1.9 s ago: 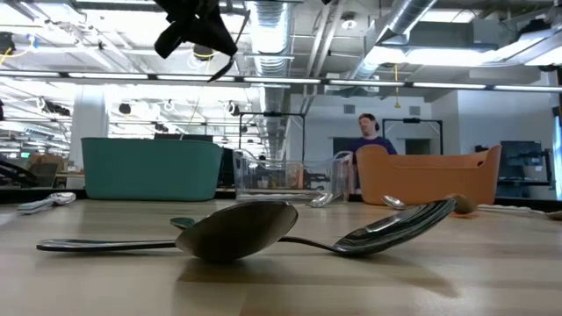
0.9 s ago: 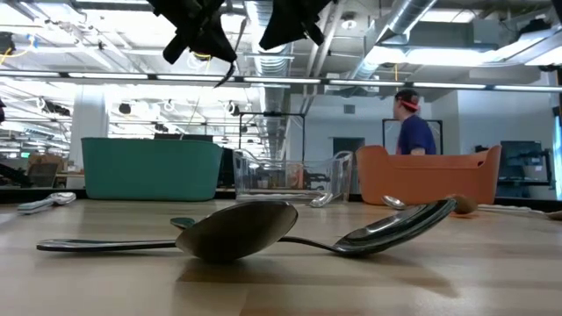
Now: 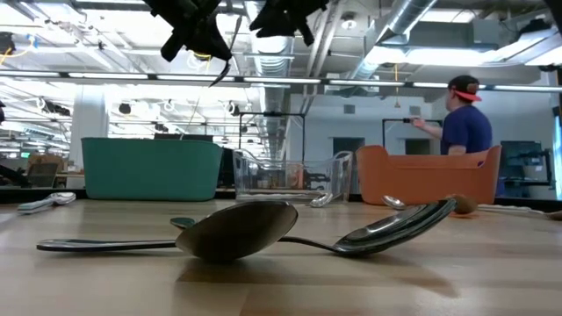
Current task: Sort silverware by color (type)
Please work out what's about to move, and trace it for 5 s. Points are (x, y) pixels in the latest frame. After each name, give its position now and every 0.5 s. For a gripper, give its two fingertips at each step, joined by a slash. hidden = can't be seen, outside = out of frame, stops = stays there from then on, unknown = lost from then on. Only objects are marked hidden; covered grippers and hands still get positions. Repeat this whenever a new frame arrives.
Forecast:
metal spoon: (227, 58) (231, 57) (234, 56) (235, 57) (234, 59) (233, 60) (261, 70) (295, 81) (330, 93) (368, 126) (407, 160)
robot's left gripper: (230, 58)/(230, 58) (236, 59)/(236, 59) (238, 57)/(238, 57) (238, 57)/(238, 57) (238, 57)/(238, 57) (237, 59)/(237, 59) (236, 60)/(236, 60) (236, 60)/(237, 59) (225, 73)/(230, 69) (211, 87)/(216, 84) (210, 87)/(216, 84)
robot's right gripper: (249, 25)/(256, 33) (243, 11)/(248, 20) (244, 16)/(250, 25) (245, 15)/(250, 24) (247, 23)/(254, 32) (246, 21)/(252, 30) (242, 28)/(246, 34) (247, 30)/(247, 31) (310, 59)/(311, 59) (372, 120)/(372, 120) (398, 163)/(398, 163)

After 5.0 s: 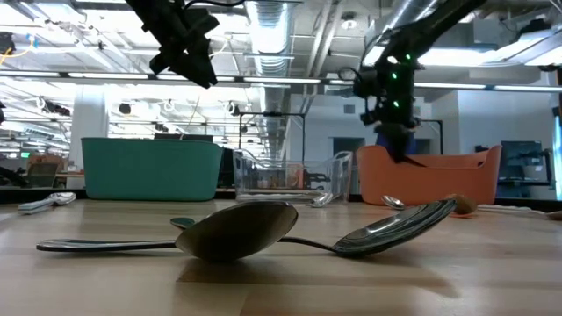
white plastic spoon: (525, 212) (525, 212) (525, 212) (525, 212) (525, 212) (525, 212) (525, 212) (525, 212) (525, 212) (540, 213) (465, 150)
robot's left gripper: (210, 87)/(216, 84) (209, 88)/(215, 85) (202, 93)/(208, 91) (198, 96)/(203, 94) (198, 96)/(203, 94) (198, 96)/(203, 94) (199, 96)/(204, 94) stops
robot's right gripper: (398, 163)/(398, 163) (401, 165)/(403, 163) (393, 146)/(396, 144) (406, 109)/(411, 108) (467, 133)/(475, 131) (518, 159)/(529, 157) (529, 194)/(541, 192) (539, 210)/(551, 209) (541, 226)/(553, 224) (548, 218)/(549, 218) (494, 174)/(495, 174)

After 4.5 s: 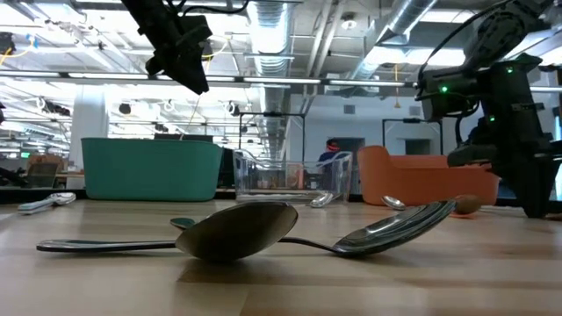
white plastic spoon: (540, 213) (465, 150) (395, 117) (329, 130) (320, 149) (311, 168) (297, 187) (294, 190) stops
robot's left gripper: (202, 93)/(207, 91) (202, 93)/(207, 91) (206, 91)/(211, 89) (206, 90)/(213, 87) (205, 91)/(211, 88) (201, 93)/(208, 90) (191, 100)/(198, 97) (149, 101)/(152, 95) (104, 71)/(99, 54) outside outside
robot's right gripper: (548, 218)/(549, 218) (494, 174)/(495, 174) (374, 99)/(374, 99) (318, 121)/(319, 121) (308, 159)/(308, 159) (302, 171)/(303, 171) (309, 151)/(310, 150) (319, 106)/(320, 105) (332, 109)/(335, 109) (338, 107)/(340, 107) (333, 101)/(335, 101)

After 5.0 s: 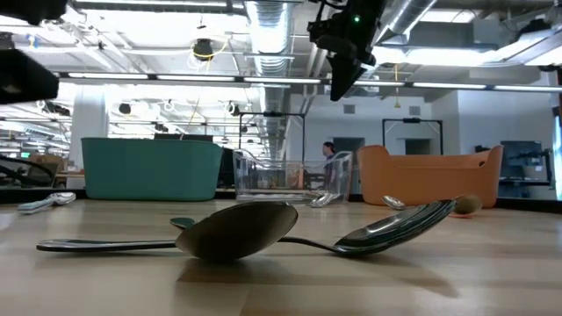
metal spoon: hidden hidden hidden hidden hidden hidden (180, 61) (221, 60) (250, 68) (250, 77) (248, 81)
robot's left gripper: outside outside outside outside outside outside (164, 56)/(164, 56) (246, 61)/(246, 61) (261, 67)/(261, 67) (257, 77)/(257, 77) (254, 82)/(254, 82)
robot's right gripper: (333, 101)/(335, 101) (333, 100)/(335, 100) (334, 101)/(336, 101) (334, 100)/(336, 100) (333, 99)/(336, 99) (333, 98)/(335, 98) (342, 24)/(343, 27) (365, 4)/(365, 8) (361, 42)/(362, 45) (350, 83)/(352, 85) (347, 107)/(348, 107)

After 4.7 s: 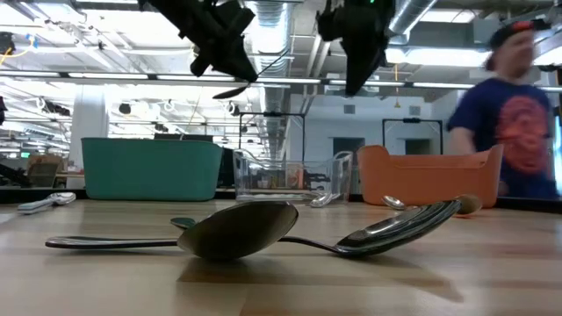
metal spoon: (249, 80) (247, 82) (246, 85) (245, 86) (246, 86) (248, 84) (248, 84) (248, 84) (254, 78) (262, 67) (262, 67)
robot's left gripper: (255, 79)/(255, 79) (252, 84)/(252, 84) (251, 85)/(251, 85) (251, 85)/(251, 85) (253, 85)/(253, 85) (255, 84)/(255, 84) (255, 84)/(255, 84) (255, 84)/(255, 84) (259, 77)/(259, 77) (269, 61)/(269, 61) (269, 62)/(269, 62)
robot's right gripper: (349, 96)/(350, 97) (346, 108)/(347, 109) (343, 109)/(344, 109) (345, 110)/(346, 111) (341, 109)/(342, 109) (339, 109)/(340, 111) (339, 109)/(341, 110) (338, 108)/(340, 109) (290, 51)/(293, 55) (280, 36)/(284, 41) (278, 35)/(282, 40)

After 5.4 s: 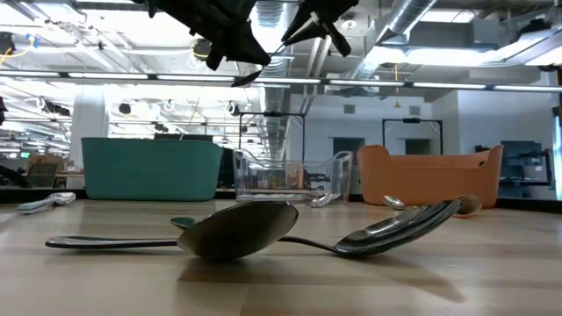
robot's right gripper: (281, 40)/(285, 44) (281, 39)/(284, 44) (283, 43)/(286, 47) (279, 37)/(282, 42) (278, 37)/(282, 42) (285, 46)/(289, 51) (282, 41)/(285, 46) (281, 40)/(285, 45) (280, 37)/(284, 41) (282, 39)/(282, 40) (290, 50)/(291, 50)

